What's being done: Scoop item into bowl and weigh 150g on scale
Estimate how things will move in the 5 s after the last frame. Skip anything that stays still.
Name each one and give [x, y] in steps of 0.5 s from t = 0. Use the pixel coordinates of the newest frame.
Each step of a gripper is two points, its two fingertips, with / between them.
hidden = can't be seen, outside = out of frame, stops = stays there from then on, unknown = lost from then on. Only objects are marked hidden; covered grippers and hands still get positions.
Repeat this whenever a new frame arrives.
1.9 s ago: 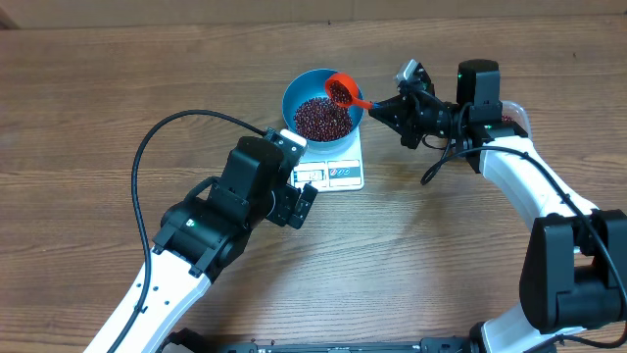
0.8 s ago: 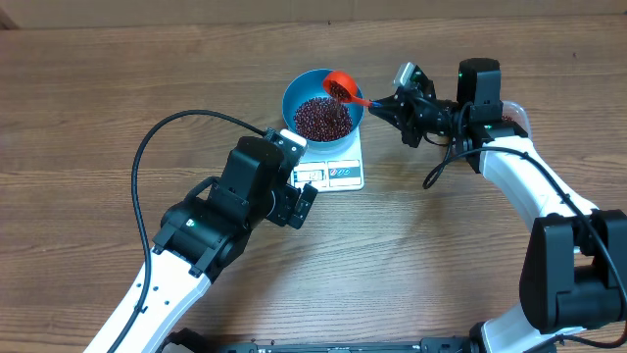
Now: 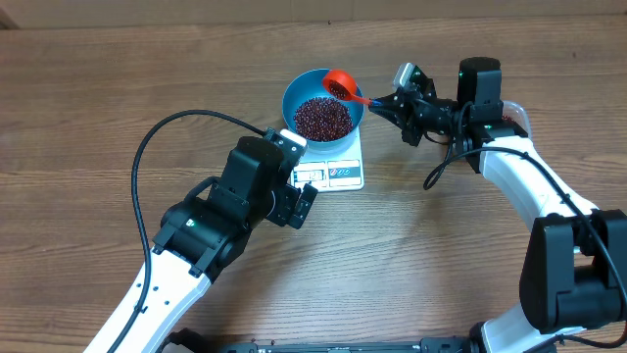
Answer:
orange measuring scoop: [348, 89] [348, 87] [348, 85] [349, 83] [399, 50] [464, 58] [512, 112] [500, 132] [481, 136] [475, 134] [480, 126]
robot's right gripper: [373, 104]/[373, 104] [373, 104]/[373, 104] [373, 104]/[373, 104] [375, 99]/[375, 99] [381, 83]/[381, 83] [499, 85]/[499, 85] [513, 141]/[513, 141] [501, 148]/[501, 148] [484, 148]/[484, 148] [477, 146]/[477, 146] [495, 142]/[495, 142]

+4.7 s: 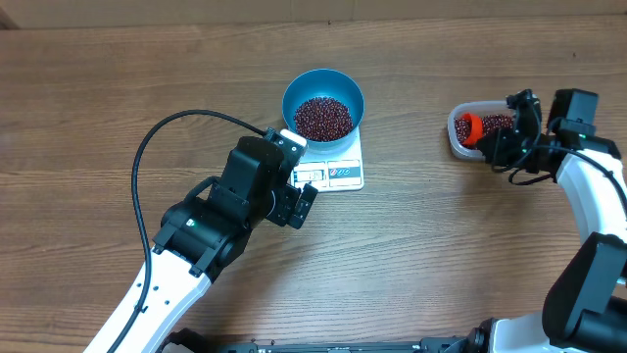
orange measuring scoop: [476, 133] [482, 122] [482, 111] [446, 101] [372, 98] [355, 93] [356, 85] [355, 84] [350, 85] stops
robot's right gripper: [482, 145]/[482, 145] [503, 140]/[503, 140] [498, 130]/[498, 130] [456, 121]/[456, 121] [386, 113]/[386, 113] [373, 109]/[373, 109] [375, 103]/[375, 103] stops

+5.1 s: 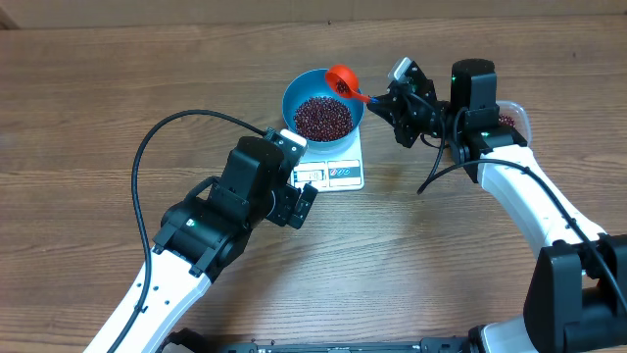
orange measuring scoop: [349, 85] [349, 86] [348, 87] [347, 90] [347, 92] [346, 92] [345, 92] [344, 92] [378, 98] [435, 108] [491, 119]
robot's right gripper: [372, 103]/[372, 103] [372, 103]/[372, 103] [372, 104]/[372, 104] [372, 107]/[372, 107] [372, 108]/[372, 108] [371, 108]/[371, 108] [371, 108]/[371, 108] [371, 107]/[371, 107] [385, 98]/[385, 98] [497, 104]/[497, 104] [511, 133]/[511, 133]

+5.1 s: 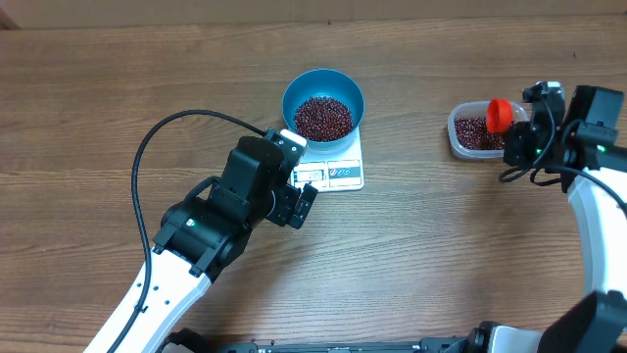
orange measuring scoop: [503, 121] [492, 131] [487, 135] [479, 138] [479, 133] [487, 122] [484, 112] [459, 109] [435, 105] [364, 106] [351, 91]
robot's right gripper: [507, 137]/[507, 137] [497, 144]/[497, 144] [493, 146]/[493, 146] [486, 154]/[486, 154] [486, 142]/[486, 142] [493, 138]/[493, 138] [505, 127]/[505, 127] [498, 131]/[498, 131] [451, 124]/[451, 124] [380, 125]/[380, 125] [375, 103]/[375, 103]

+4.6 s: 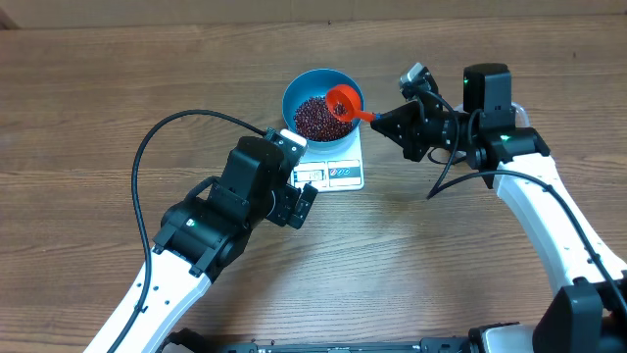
orange measuring scoop: [351, 107] [352, 87] [352, 86] [353, 85] [363, 82] [418, 80] [496, 102] [509, 116] [507, 121] [484, 137] [477, 143]
robot's right gripper: [376, 121]/[376, 121] [375, 105]/[375, 105] [377, 101]/[377, 101] [377, 101]/[377, 101] [378, 99]/[378, 99] [438, 98]/[438, 98] [504, 119]/[504, 119] [519, 139]/[519, 139] [516, 137]/[516, 137] [472, 148]/[482, 153] [456, 148]/[499, 167]

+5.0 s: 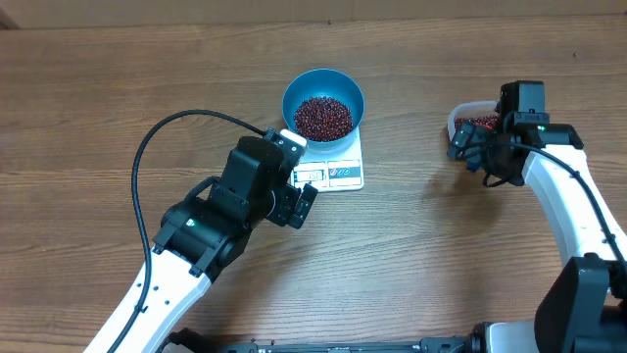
robot's left gripper: [259, 162]/[307, 187] [259, 162]/[307, 187] [259, 162]/[307, 187] [259, 162]/[307, 187] [259, 162]/[307, 187] [258, 163]/[307, 188] [280, 173]/[326, 186] [283, 179]/[328, 186] [281, 178]/[327, 185] [281, 178]/[327, 185] [276, 172]/[323, 183]
robot's right gripper: [456, 148]/[499, 167] [462, 150]/[512, 159] [477, 149]/[533, 154] stops

